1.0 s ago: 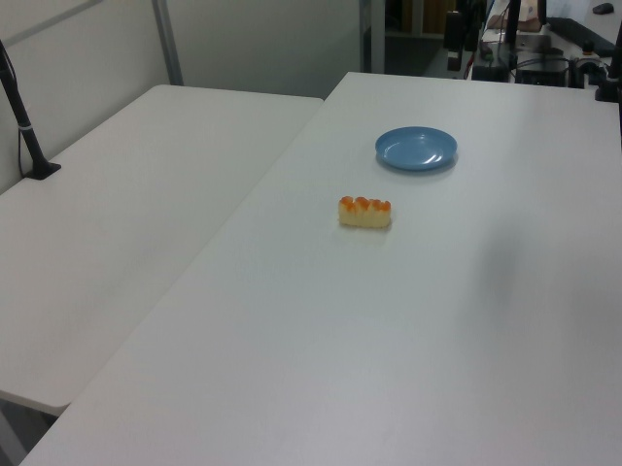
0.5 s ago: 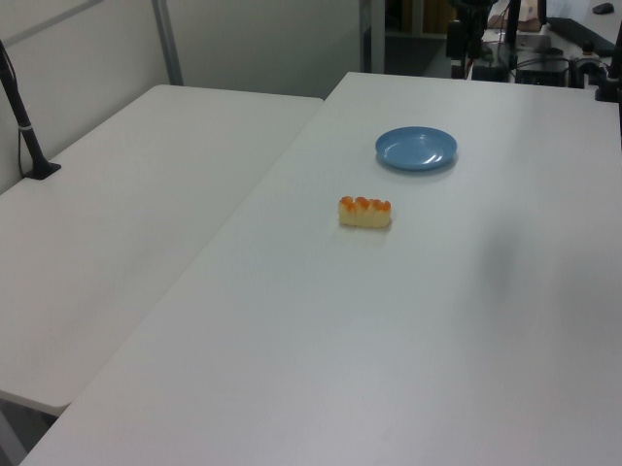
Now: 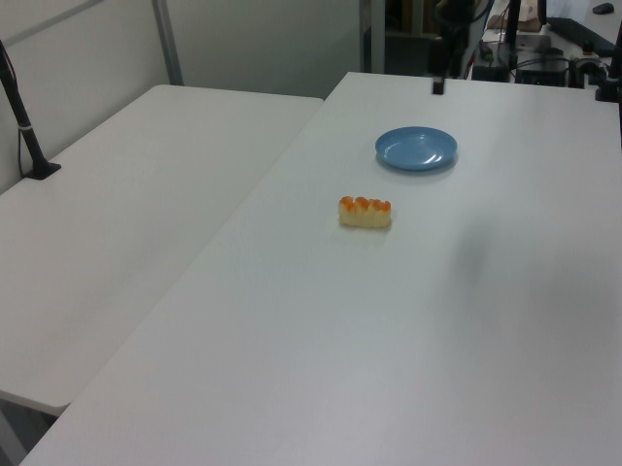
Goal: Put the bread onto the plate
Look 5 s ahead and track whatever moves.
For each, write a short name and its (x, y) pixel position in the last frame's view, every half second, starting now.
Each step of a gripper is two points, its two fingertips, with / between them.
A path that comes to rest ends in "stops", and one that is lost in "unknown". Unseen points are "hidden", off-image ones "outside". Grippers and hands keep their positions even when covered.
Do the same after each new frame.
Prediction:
yellow bread roll: (364, 213) (364, 213) (364, 213) (364, 211) (359, 207) (370, 178) (399, 148) (410, 137) (407, 142) (409, 144) (408, 148)
gripper: (460, 74)/(445, 91) (398, 145)/(384, 164) (374, 193)/(363, 216) (369, 202)/(359, 224) (364, 212)/(361, 219) (369, 178)/(365, 185) (401, 146)/(397, 153) (412, 131)/(409, 137) (410, 138)/(407, 146) (414, 133)/(409, 147) (401, 124)/(391, 145)

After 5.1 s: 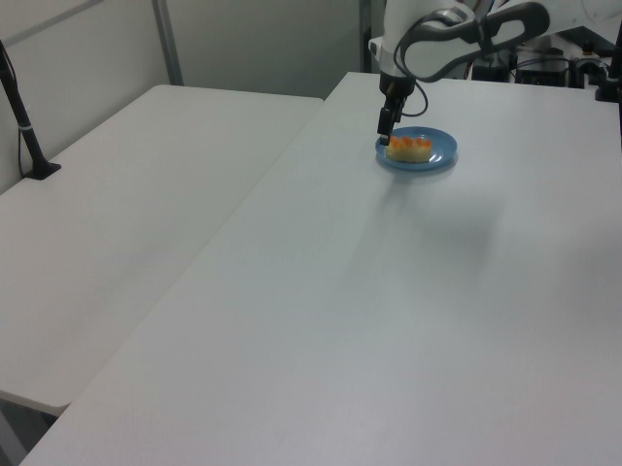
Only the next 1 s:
gripper: (396, 123)/(385, 144) (405, 103)/(389, 124) (442, 65)/(425, 85)

